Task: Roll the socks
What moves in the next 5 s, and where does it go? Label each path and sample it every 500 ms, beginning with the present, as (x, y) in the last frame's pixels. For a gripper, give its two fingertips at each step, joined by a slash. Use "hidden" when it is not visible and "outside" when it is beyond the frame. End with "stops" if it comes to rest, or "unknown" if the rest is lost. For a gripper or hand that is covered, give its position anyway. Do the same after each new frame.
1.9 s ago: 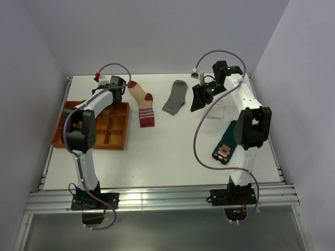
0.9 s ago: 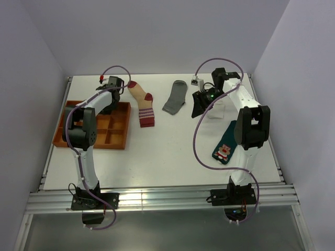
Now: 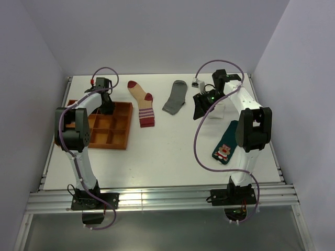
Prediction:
green bear-print socks: (229, 142) (229, 142) (229, 142) (213, 139) (197, 136) (184, 133) (181, 130) (179, 128) stops
robot's left gripper: (107, 112)/(111, 111) (105, 111)/(112, 109) (103, 102)/(110, 98) (103, 92)/(110, 89) (109, 88)/(117, 84) (114, 91)/(122, 88) (117, 92)/(125, 89) (115, 85)/(123, 82) (113, 81)/(121, 77) (114, 82)/(122, 79) (127, 96)/(132, 94)
robot's right gripper: (194, 119)/(198, 116) (195, 117)/(200, 113) (211, 126)/(218, 122) (225, 140)/(232, 136) (213, 145)/(219, 139) (177, 132)/(182, 126) (175, 126)/(181, 120) (182, 143)/(187, 135) (177, 150)/(181, 140) (176, 152)/(179, 143) (179, 147)/(179, 146)

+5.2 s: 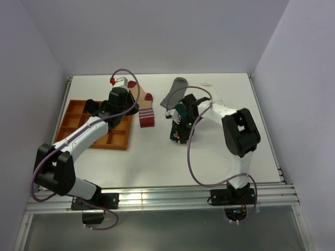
green bear-print socks: (180, 124) (181, 132) (181, 132) (182, 132) (181, 131) (181, 131) (180, 136) (179, 140) (179, 141) (179, 141) (178, 139)
robot's left gripper: (136, 106)/(138, 105) (167, 122)/(170, 123) (175, 140)/(178, 143) (175, 145)/(178, 147) (178, 146)/(178, 146) (178, 147)/(178, 147) (174, 152)/(174, 152) (172, 159)/(172, 159) (172, 159)/(172, 159) (171, 160)/(171, 160) (167, 152)/(169, 151)
robot's right gripper: (181, 143)/(181, 142) (181, 152)/(181, 152) (183, 152)/(184, 152) (183, 152)/(184, 152) (183, 151)/(184, 151) (184, 137)/(187, 135) (191, 144)/(194, 136) (182, 163)/(182, 153) (179, 166)/(178, 158) (178, 164)/(178, 161) (181, 156)/(181, 154)

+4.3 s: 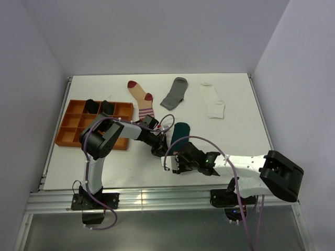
robot's left gripper: (171, 160)/(171, 160) (169, 157)/(170, 156) (162, 148)/(165, 146) (171, 143)/(175, 145) (178, 150)/(181, 152) (179, 151)/(180, 152) (180, 152)/(181, 152) (176, 160)/(176, 160) (175, 161)/(176, 161) (175, 161)/(175, 161) (168, 157)/(170, 156)
robot's right gripper: (179, 165)/(178, 159) (178, 158)/(178, 157) (181, 155)/(181, 154) (182, 155)/(183, 154) (183, 154)/(183, 154) (183, 154)/(184, 154) (186, 145)/(189, 142) (189, 149)/(191, 142) (179, 166)/(179, 155) (177, 164)/(177, 160) (180, 160)/(180, 158)

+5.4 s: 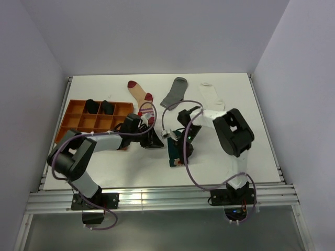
robot's left gripper: (161, 146)/(163, 145) (171, 148)/(175, 149) (179, 151)/(183, 153) (179, 154)/(182, 156) (182, 155)/(182, 155) (175, 156)/(175, 156) (175, 157)/(175, 157) (174, 158)/(174, 158) (169, 150)/(172, 149) (167, 143)/(170, 143) (176, 149)/(179, 150)
robot's right gripper: (181, 163)/(181, 162) (183, 158)/(184, 158) (183, 158)/(184, 158) (184, 158)/(185, 158) (187, 153)/(189, 151) (191, 150)/(193, 143) (182, 164)/(182, 154) (177, 161)/(177, 158) (179, 156)/(179, 155) (180, 157)/(181, 156) (182, 157)/(182, 157)

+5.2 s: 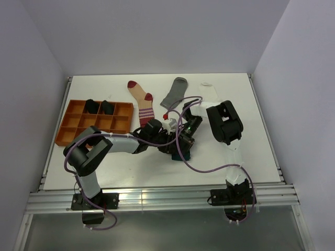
green bear-print socks: (181, 148) (182, 149) (186, 144) (188, 143) (187, 145) (182, 145) (180, 145) stops
robot's left gripper: (176, 151)/(179, 152) (179, 153)/(180, 154) (184, 148)/(184, 148) (186, 148)/(186, 148) (184, 151)/(184, 151) (177, 150)/(177, 150) (173, 150)/(173, 150) (173, 151)/(173, 151) (173, 150)/(175, 150) (169, 140)/(174, 138) (171, 141)/(175, 140)
robot's right gripper: (182, 157)/(182, 157) (183, 158)/(184, 157) (187, 152)/(191, 149) (190, 151)/(194, 147) (190, 145)/(193, 144) (196, 143)/(198, 138) (186, 154)/(186, 143) (180, 159)/(179, 147) (180, 153)/(180, 151) stops

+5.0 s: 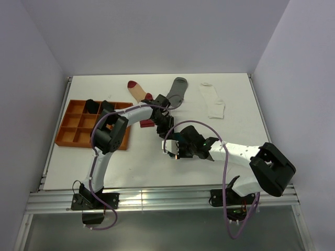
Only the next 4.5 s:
robot's left gripper: (172, 142)/(175, 141) (173, 142)/(173, 142) (170, 142)/(170, 142) (170, 142)/(170, 142) (164, 136)/(168, 135) (178, 139)/(182, 140) (179, 147)/(182, 148) (180, 148)/(181, 148) stops
robot's right gripper: (180, 152)/(180, 150) (181, 154)/(181, 152) (182, 152)/(182, 150) (181, 150)/(181, 150) (181, 151)/(182, 151) (182, 153)/(183, 153) (183, 153)/(184, 153) (184, 152)/(185, 152) (185, 149)/(188, 148) (192, 140)/(196, 137)

